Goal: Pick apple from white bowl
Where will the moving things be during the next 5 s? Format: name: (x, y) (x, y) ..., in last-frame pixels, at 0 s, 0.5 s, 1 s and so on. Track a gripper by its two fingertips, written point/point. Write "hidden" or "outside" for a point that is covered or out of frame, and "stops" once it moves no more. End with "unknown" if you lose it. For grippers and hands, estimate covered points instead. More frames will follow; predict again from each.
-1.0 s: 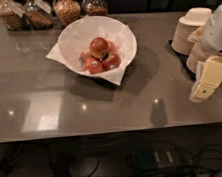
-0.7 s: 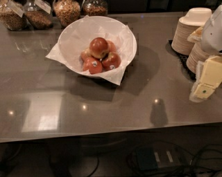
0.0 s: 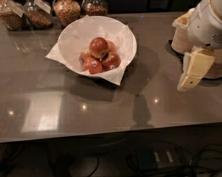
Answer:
robot gripper: (174, 24)/(181, 89) (153, 14)/(165, 76) (132, 3)/(150, 64) (123, 4)/(142, 62) (114, 5)/(135, 60) (106, 9)/(126, 57) (101, 20)/(116, 54) (97, 27)/(108, 53) (95, 29)/(106, 54) (93, 32)/(103, 57) (92, 34)/(102, 59)

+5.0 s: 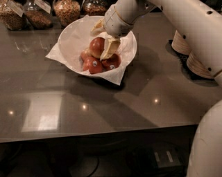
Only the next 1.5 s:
robot gripper: (92, 34)/(102, 59) (92, 38)/(100, 57) (92, 40)/(99, 57) (89, 37)/(98, 55)

